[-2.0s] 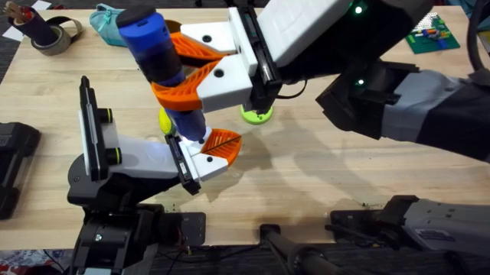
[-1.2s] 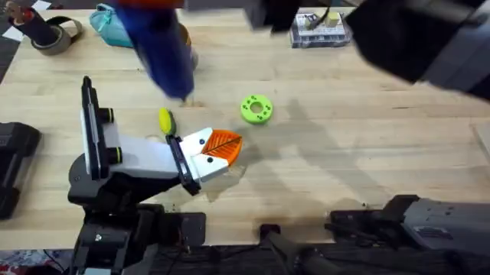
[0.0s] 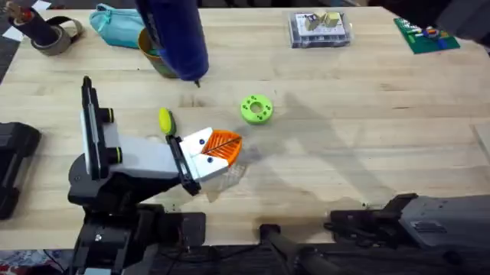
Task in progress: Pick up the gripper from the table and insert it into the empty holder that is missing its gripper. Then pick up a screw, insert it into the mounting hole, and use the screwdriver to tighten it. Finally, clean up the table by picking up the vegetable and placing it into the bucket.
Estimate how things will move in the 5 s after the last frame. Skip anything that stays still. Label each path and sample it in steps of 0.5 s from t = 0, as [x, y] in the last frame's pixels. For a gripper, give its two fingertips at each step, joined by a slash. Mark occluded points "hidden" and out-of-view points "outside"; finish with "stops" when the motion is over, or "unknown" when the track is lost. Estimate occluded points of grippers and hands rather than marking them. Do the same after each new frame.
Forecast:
blue electric screwdriver: [164, 2] [162, 17] [165, 37] [164, 44] [162, 51] [161, 57] [163, 61] [164, 64] stops
right gripper: outside outside [139, 14]/[142, 2] [141, 31]/[143, 8] [143, 47]/[145, 13] [146, 60]/[148, 20] [151, 68]/[151, 27] [154, 73]/[154, 33] stops

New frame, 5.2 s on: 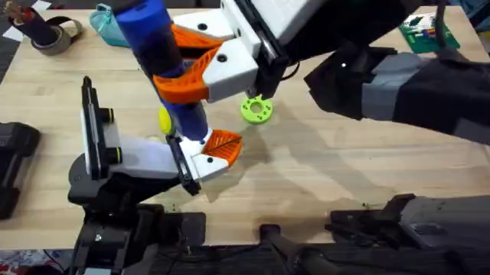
blue electric screwdriver: [162, 66] [163, 68] [164, 69] [165, 70] [166, 72] [166, 72] [166, 73] [162, 45] [202, 28] [274, 30] [323, 44]
right gripper: [153, 78]/[152, 37] [155, 79]/[154, 40] [155, 80]/[154, 40] [155, 80]/[155, 41] [158, 83]/[156, 44] [158, 84]/[157, 45] [158, 84]/[157, 45] [138, 34]/[140, 18] [171, 4]/[179, 2] [248, 10]/[262, 6] [301, 35]/[315, 26]

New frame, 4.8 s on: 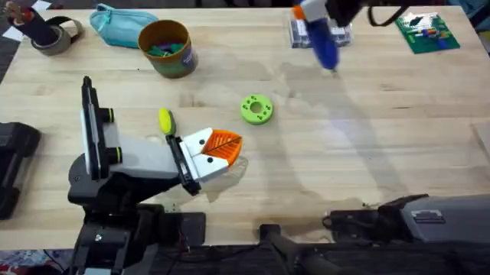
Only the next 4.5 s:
blue electric screwdriver: [317, 31] [332, 63] [333, 83] [333, 86] [333, 86] [333, 86] [333, 86] [333, 86] [332, 88] [325, 96]
left gripper: [241, 136]/[242, 137] [238, 130]/[239, 132] [236, 125]/[236, 128] [226, 112]/[244, 137] [203, 91]/[236, 119] [177, 70]/[218, 89] [177, 71]/[217, 88] [174, 72]/[214, 87] [164, 73]/[205, 84] [156, 74]/[198, 82]
right gripper: [295, 14]/[312, 8] [311, 68]/[320, 53] [315, 93]/[322, 76] [313, 93]/[324, 71] [313, 80]/[334, 49] [315, 64]/[346, 25] [317, 65]/[351, 27] [320, 66]/[360, 31] [334, 73]/[380, 42] [341, 79]/[393, 53]

